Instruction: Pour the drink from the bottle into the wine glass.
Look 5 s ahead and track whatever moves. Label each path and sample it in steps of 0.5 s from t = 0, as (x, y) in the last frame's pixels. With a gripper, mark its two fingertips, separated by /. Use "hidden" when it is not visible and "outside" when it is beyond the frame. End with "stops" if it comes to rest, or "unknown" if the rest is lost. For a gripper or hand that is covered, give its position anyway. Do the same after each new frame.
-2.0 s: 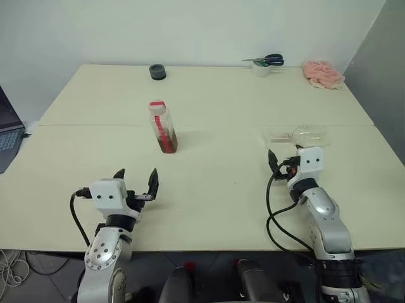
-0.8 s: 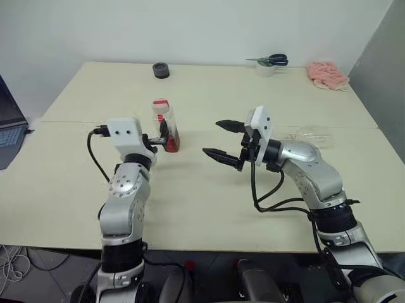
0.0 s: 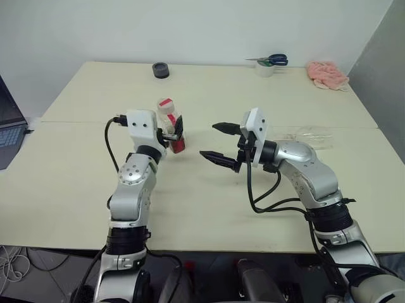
clear bottle with brown drink: (171, 128) (173, 128) (174, 127) (174, 127) (171, 127) (167, 132) (183, 143) (195, 147) (210, 155) (210, 152) (207, 148)
white bottle cap with red stripe: (166, 105) (166, 105) (168, 104) (168, 104) (166, 106) (160, 110) (176, 118) (189, 123) (207, 130) (207, 127) (205, 123)
left gripper: (152, 116)/(182, 115) (153, 109)/(182, 107) (157, 107)/(187, 107) (159, 109)/(183, 108) (161, 111)/(178, 110) (155, 115)/(174, 116) (169, 123)/(192, 132) (183, 128)/(204, 139) (200, 133)/(223, 146) (201, 130)/(224, 143) (199, 126)/(220, 139)
right gripper: (199, 151)/(212, 126) (201, 155)/(213, 129) (201, 155)/(213, 129) (200, 155)/(213, 128) (200, 154)/(212, 128) (194, 136)/(210, 111) (179, 124)/(197, 103) (180, 129)/(198, 109) (202, 138)/(209, 120) (204, 134)/(213, 116) (202, 128)/(221, 108)

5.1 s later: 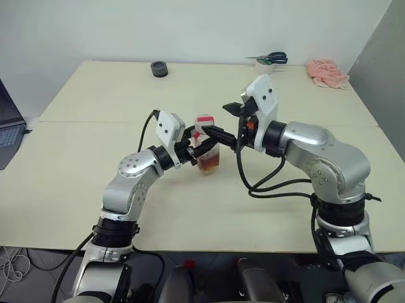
clear bottle with brown drink: (207, 147) (208, 148) (206, 148) (205, 147) (206, 140) (207, 141) (213, 144) (219, 146) (214, 140) (216, 137) (218, 140)
white bottle cap with red stripe: (204, 122) (206, 123) (205, 124) (204, 124) (205, 117) (207, 117) (213, 121) (219, 123) (214, 116) (216, 115) (216, 119)
left gripper: (199, 126)/(219, 138) (199, 126)/(220, 140) (199, 127)/(219, 140) (198, 126)/(219, 138) (199, 119)/(220, 132) (200, 120)/(220, 133) (206, 124)/(227, 136) (212, 126)/(234, 139) (207, 120)/(227, 132) (209, 118)/(229, 130) (210, 122)/(231, 134)
right gripper: (201, 127)/(222, 107) (199, 129)/(220, 114) (198, 120)/(209, 113) (199, 117)/(208, 110) (189, 125)/(212, 107) (192, 119)/(211, 109) (200, 124)/(211, 114) (207, 130)/(211, 114) (197, 117)/(216, 96) (202, 117)/(220, 107) (205, 125)/(215, 112)

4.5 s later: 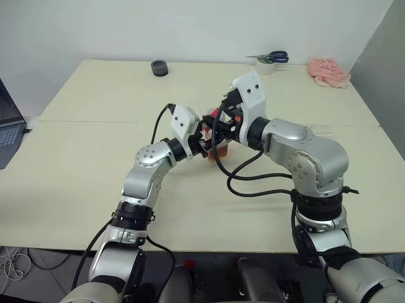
right gripper: (202, 117)/(220, 107) (205, 125)/(215, 112) (204, 128)/(210, 110) (198, 120)/(217, 97) (202, 121)/(225, 103) (200, 119)/(224, 103) (204, 117)/(226, 103) (215, 124)/(235, 105) (205, 117)/(227, 101) (197, 111)/(221, 98) (197, 109)/(223, 100)

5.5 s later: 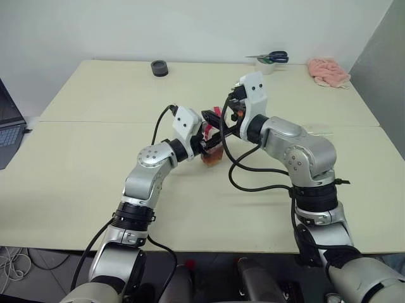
clear bottle with brown drink: (213, 139) (213, 139) (212, 139) (212, 139) (211, 140) (211, 141) (213, 139) (215, 139) (219, 136) (191, 129) (152, 122)
white bottle cap with red stripe: (218, 114) (217, 114) (216, 115) (215, 116) (215, 116) (214, 117) (232, 106) (285, 135) (303, 169) (303, 169) hidden
left gripper: (208, 120)/(228, 132) (207, 120)/(227, 132) (206, 120)/(226, 131) (205, 121)/(226, 132) (205, 122)/(225, 133) (205, 122)/(225, 133) (207, 120)/(227, 130) (209, 121)/(229, 131) (212, 117)/(233, 127) (183, 112)/(204, 118) (140, 106)/(161, 108)
right gripper: (201, 112)/(228, 100) (207, 117)/(232, 104) (214, 123)/(236, 109) (209, 123)/(231, 111) (205, 119)/(225, 110) (205, 116)/(220, 110) (222, 106)/(237, 100) (272, 131)/(290, 128) (285, 160)/(309, 155) (250, 156)/(271, 143) (192, 150)/(208, 128)

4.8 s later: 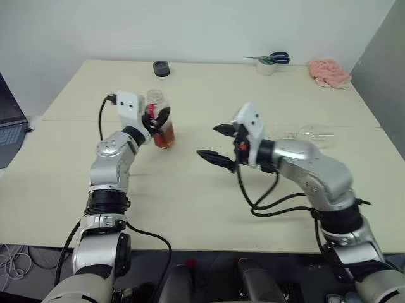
clear bottle with brown drink: (160, 120) (139, 126) (130, 130) (128, 131) (125, 131) (122, 132) (121, 133) (120, 133) (125, 130) stops
clear wine glass: (300, 137) (300, 137) (300, 137) (300, 137) (300, 137) (297, 136) (295, 135) (294, 127) (227, 123) (217, 124) (217, 125)
left gripper: (149, 104)/(170, 107) (127, 110)/(147, 111) (116, 118)/(143, 119) (114, 155)/(142, 156) (179, 157)/(199, 171) (203, 152)/(220, 172) (203, 149)/(221, 170) (195, 149)/(213, 169) (170, 153)/(191, 167) (158, 156)/(181, 168) (155, 161)/(179, 172)
right gripper: (196, 151)/(213, 128) (185, 148)/(202, 127) (185, 148)/(202, 126) (209, 132)/(227, 117) (264, 129)/(274, 127) (279, 126)/(296, 136) (282, 126)/(300, 133) (279, 122)/(292, 120) (219, 131)/(229, 129) (210, 134)/(219, 132) (205, 141)/(224, 132)

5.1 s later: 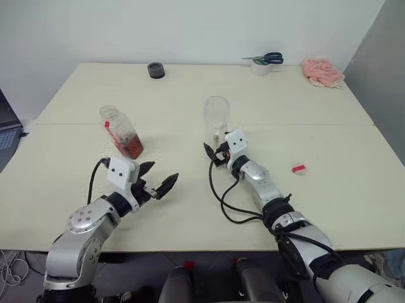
clear bottle with brown drink: (123, 132) (123, 132) (123, 132) (123, 132) (123, 132) (123, 132) (125, 130) (140, 111) (170, 81) (186, 80) (190, 82)
clear wine glass: (217, 125) (218, 125) (218, 125) (218, 125) (218, 125) (218, 125) (218, 125) (222, 125) stops
left gripper: (155, 162)/(179, 173) (126, 156)/(152, 166) (96, 139)/(125, 150) (99, 130)/(130, 140) (103, 121)/(134, 130) (106, 112)/(138, 121) (112, 113)/(139, 120) (129, 95)/(153, 102) (165, 66)/(189, 78) (192, 64)/(205, 83) (211, 66)/(202, 86)
right gripper: (204, 143)/(225, 132) (214, 130)/(229, 110) (223, 112)/(233, 82) (217, 110)/(227, 80) (211, 108)/(222, 78) (205, 108)/(216, 77) (206, 109)/(219, 78) (232, 117)/(247, 87) (264, 134)/(285, 105) (261, 144)/(285, 121) (256, 140)/(282, 122)

